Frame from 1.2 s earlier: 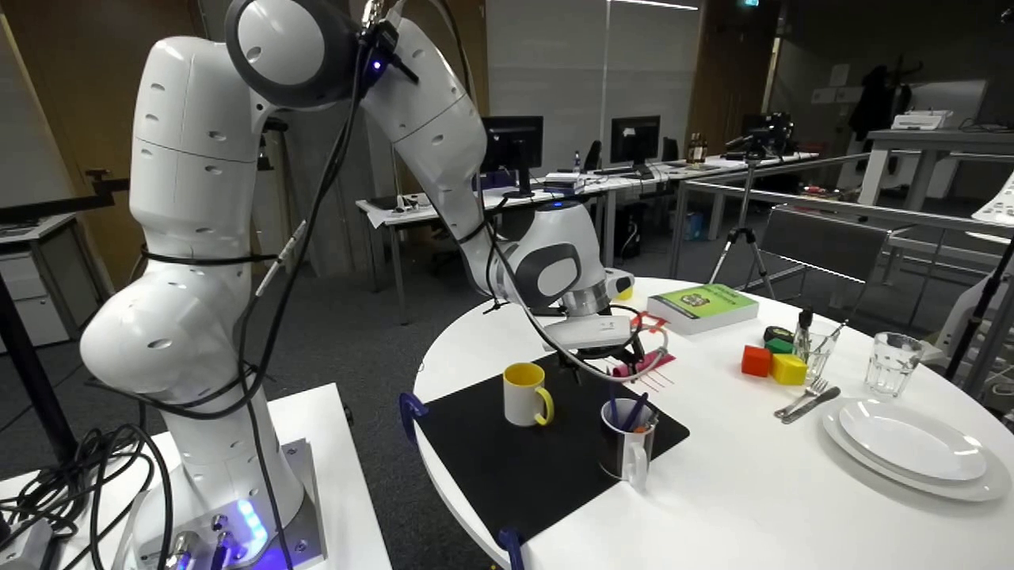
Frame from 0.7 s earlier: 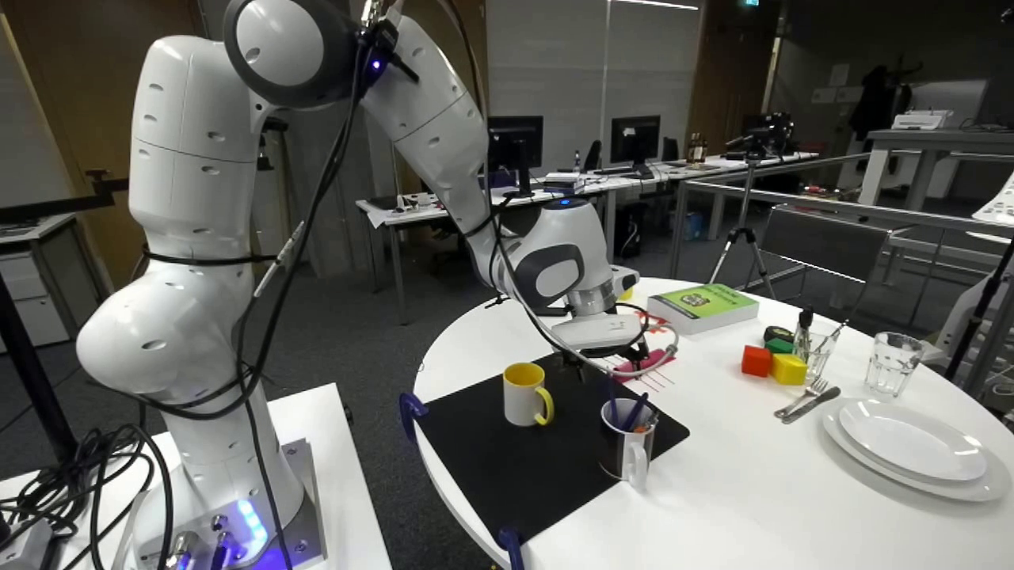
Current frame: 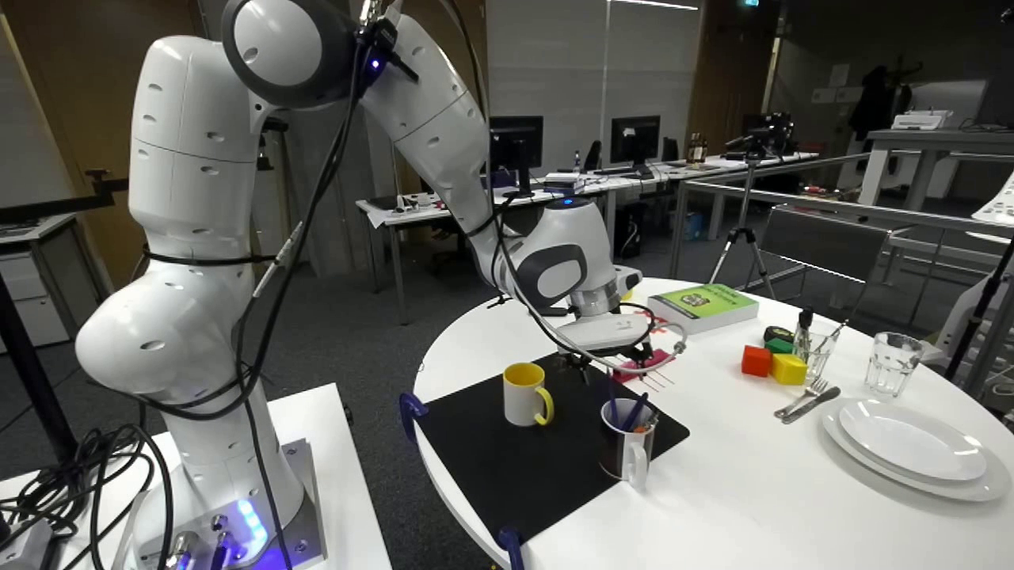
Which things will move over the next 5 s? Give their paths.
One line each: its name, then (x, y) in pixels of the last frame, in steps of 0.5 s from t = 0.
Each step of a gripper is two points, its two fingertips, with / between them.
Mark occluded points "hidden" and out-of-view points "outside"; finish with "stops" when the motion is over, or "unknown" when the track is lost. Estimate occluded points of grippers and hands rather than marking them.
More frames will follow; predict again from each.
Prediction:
purple pencil: (618, 429) (619, 429) (622, 427) (626, 423) (634, 404) (637, 380) (631, 359) (613, 343) (586, 331) (560, 325) (541, 331)
gripper: (641, 376)/(593, 383) (632, 384)/(606, 387) (624, 388)/(619, 389) (625, 386)/(621, 386) (637, 369)/(632, 370) (643, 343)/(639, 342) (641, 325)/(637, 324) (628, 308)/(623, 307) (601, 289)/(598, 288) (574, 294)/(571, 293) (557, 305)/(554, 303)

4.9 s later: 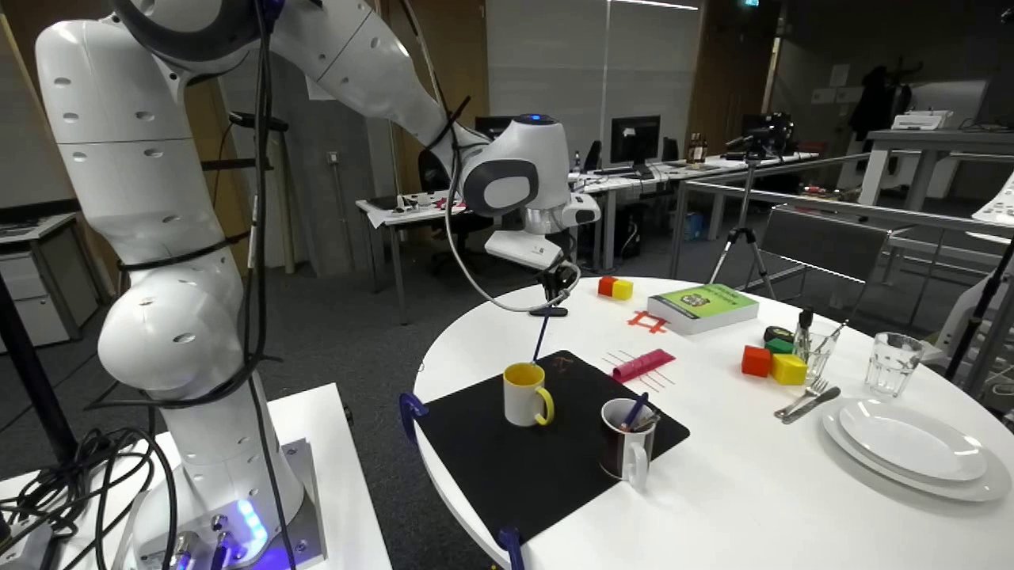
purple pencil: (542, 329) (537, 340) (533, 350) (530, 361) (531, 373) (520, 369) stops
gripper: (559, 304)/(555, 303) (551, 309)/(547, 308) (545, 320)/(542, 318) (544, 335)/(540, 334) (548, 346)/(538, 344) (564, 341)/(533, 333) (581, 307)/(543, 296) (586, 311)/(546, 302) (582, 304)/(543, 294) (552, 300)/(515, 283) (548, 301)/(513, 282)

